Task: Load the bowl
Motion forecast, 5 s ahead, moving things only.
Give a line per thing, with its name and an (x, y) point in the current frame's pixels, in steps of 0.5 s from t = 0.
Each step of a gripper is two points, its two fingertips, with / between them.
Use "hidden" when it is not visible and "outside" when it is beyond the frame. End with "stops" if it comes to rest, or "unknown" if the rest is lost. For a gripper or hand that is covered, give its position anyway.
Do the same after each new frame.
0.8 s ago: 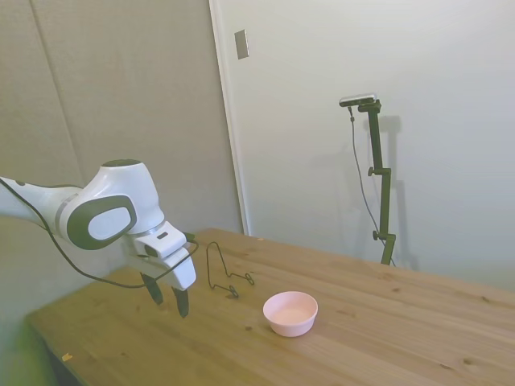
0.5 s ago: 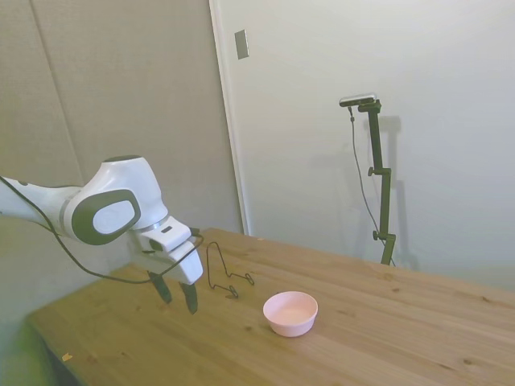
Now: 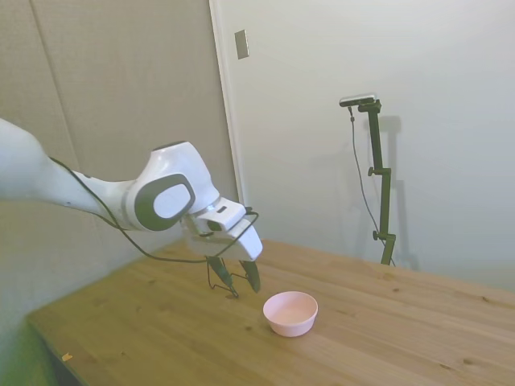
pink bowl: (291, 314) (291, 314) (291, 314) (291, 314) (284, 300) (268, 273) (248, 248) (238, 246) (232, 250) (231, 257) (230, 261)
gripper: (256, 287)/(232, 282) (291, 303)/(267, 296) (288, 315)/(265, 307) (282, 314)/(268, 308) (276, 307)/(272, 305) (249, 252)/(249, 252) (236, 240)/(236, 240) (219, 234)/(219, 234) (217, 238)/(217, 238) (216, 247)/(216, 247) (216, 248)/(216, 248)

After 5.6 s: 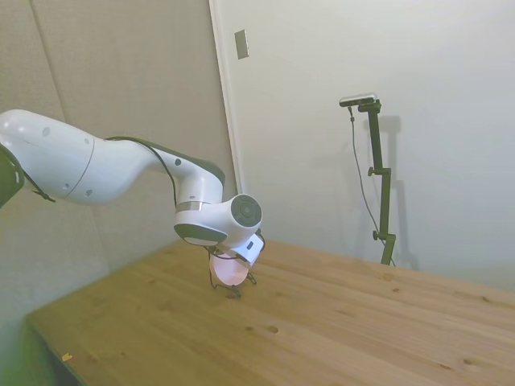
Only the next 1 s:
gripper: (217, 252)/(217, 252) (217, 253)/(216, 252) (220, 247)/(210, 240)

